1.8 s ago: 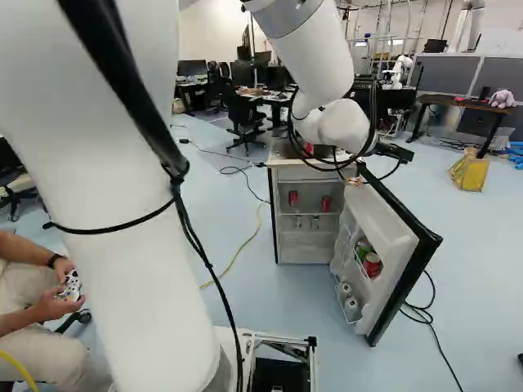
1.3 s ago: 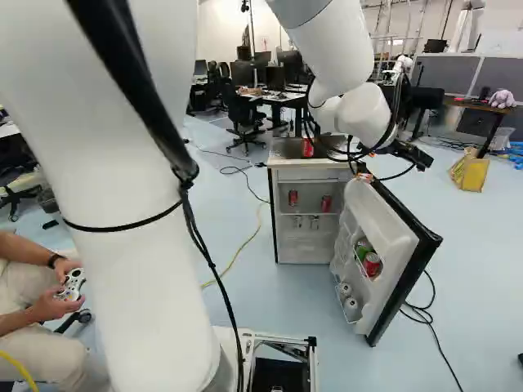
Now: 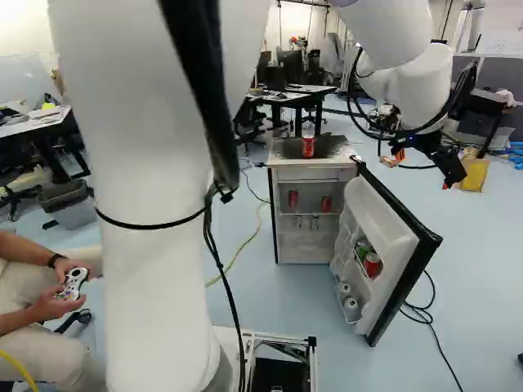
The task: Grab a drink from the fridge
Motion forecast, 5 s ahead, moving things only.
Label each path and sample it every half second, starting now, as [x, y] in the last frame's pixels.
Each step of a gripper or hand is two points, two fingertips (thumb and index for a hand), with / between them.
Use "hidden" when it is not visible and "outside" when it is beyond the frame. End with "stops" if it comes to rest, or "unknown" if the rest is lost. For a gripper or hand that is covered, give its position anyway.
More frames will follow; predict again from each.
robot gripper: [399, 158]/[444, 188] [400, 167]/[440, 201] [402, 176]/[437, 214] [405, 184]/[437, 222] [409, 192]/[441, 226] [410, 199]/[440, 232] [409, 202]/[438, 235] [409, 204]/[438, 238] [409, 205]/[438, 241] [410, 207]/[438, 244] [405, 208]/[432, 246]

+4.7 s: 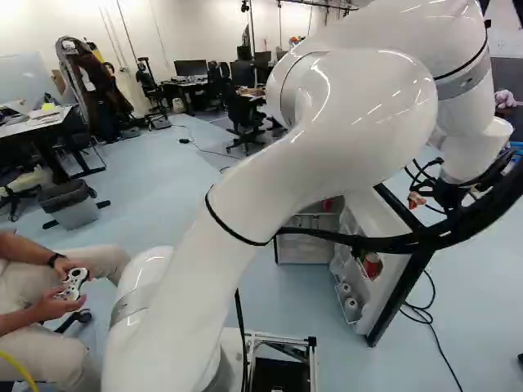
black mini fridge door: [382, 252] [371, 251] [360, 251] [346, 249] [335, 248] [329, 245] [326, 242] [324, 238] [322, 235] [320, 231] [319, 229]
robot gripper: [410, 207]/[438, 245] [401, 209]/[428, 247] [391, 211]/[419, 249] [379, 213]/[407, 251] [366, 214]/[393, 250] [352, 214]/[378, 249] [337, 214]/[362, 248] [323, 215]/[346, 247] [308, 215]/[333, 245] [295, 214]/[320, 242] [288, 212]/[314, 237]

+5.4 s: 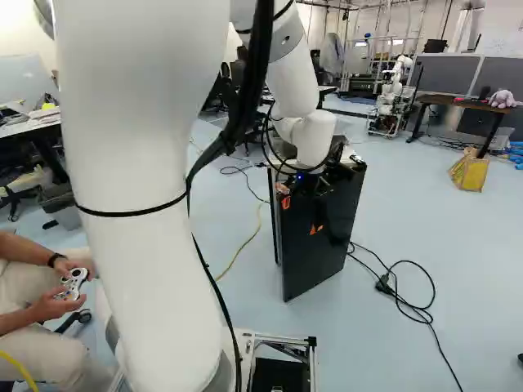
black mini fridge door: [318, 228] [317, 226] [317, 225] [316, 223] [316, 221] [315, 220] [315, 219] stops
robot gripper: [285, 208]/[311, 234] [283, 205]/[310, 229] [282, 201]/[308, 224] [280, 198]/[307, 219] [280, 194]/[307, 213] [280, 190]/[306, 208] [280, 187]/[306, 203] [280, 183]/[306, 199] [280, 181]/[306, 196] stops

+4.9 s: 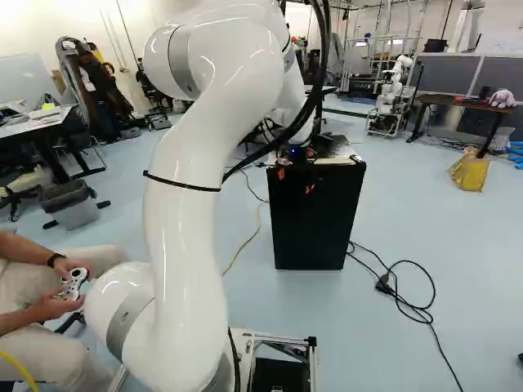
robot gripper: [280, 179]/[306, 193] [280, 178]/[306, 193] [280, 179]/[306, 193] [282, 181]/[308, 196] [286, 180]/[315, 196] [292, 175]/[324, 188] [295, 165]/[329, 174] [293, 151]/[328, 157] [290, 146]/[324, 150] stops

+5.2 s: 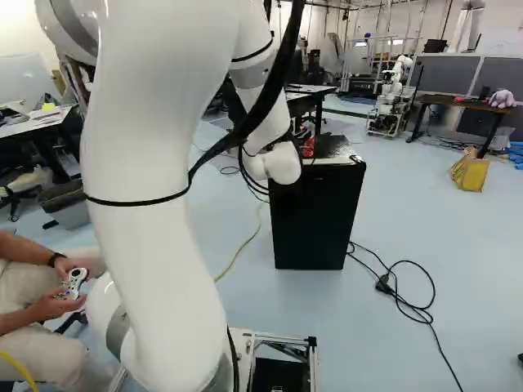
red soda can: [308, 147] [308, 147] [308, 147] [308, 147] hidden hidden hidden hidden hidden hidden [304, 134]
white game controller: [72, 283] [72, 283] [72, 283] [72, 283] [72, 283] [72, 283] [72, 283] [72, 284] [70, 287] [58, 300] [46, 313]
robot gripper: [288, 149]/[320, 152] [290, 149]/[322, 151] [293, 149]/[323, 151] [295, 149]/[324, 150] [297, 148]/[324, 148] [298, 147]/[321, 148] [302, 146]/[315, 146] [302, 142]/[315, 142] [302, 136]/[315, 136] [300, 135]/[313, 135] [297, 135]/[311, 135]
hand on the left: [65, 289]/[86, 296] [66, 288]/[86, 296] [67, 287]/[86, 296] [68, 286]/[86, 296] [69, 288]/[86, 296] [67, 296]/[85, 297] [62, 293]/[83, 297] [65, 293]/[84, 298] [67, 297]/[81, 301] [55, 309]/[66, 314] [43, 322]/[51, 327]
hand on the right: [66, 280]/[88, 278] [67, 280]/[89, 278] [68, 280]/[89, 278] [69, 280]/[90, 278] [69, 280]/[91, 278] [67, 279]/[91, 278] [66, 280]/[91, 278] [67, 280]/[91, 278] [65, 282]/[88, 281] [60, 294]/[77, 295] [54, 305]/[65, 309]

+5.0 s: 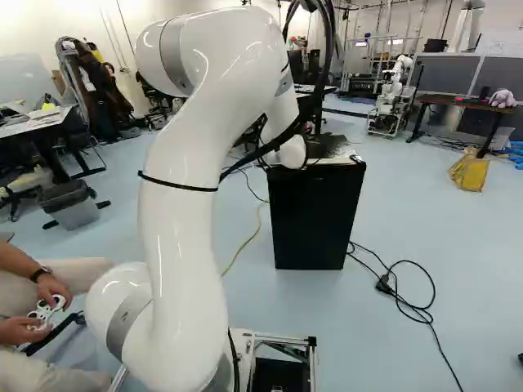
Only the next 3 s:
red soda can: [304, 134] [292, 135] [278, 140] [261, 153] [249, 167] [243, 179] [239, 188]
white game controller: [46, 313] [42, 306] [40, 300] [43, 303] hidden hidden hidden
robot gripper: [297, 135]/[311, 135] [286, 136]/[299, 136] [271, 140]/[286, 141] [253, 152]/[270, 153] [240, 165]/[258, 167] [233, 177]/[253, 179] [230, 185]/[249, 188]
hand on the left: [43, 322]/[51, 327] [39, 315]/[48, 320] [38, 307]/[46, 314] [44, 309]/[55, 314] [43, 319]/[55, 327] outside outside
hand on the right: [54, 305]/[65, 309] [50, 299]/[61, 304] [47, 294]/[58, 298] outside outside outside outside

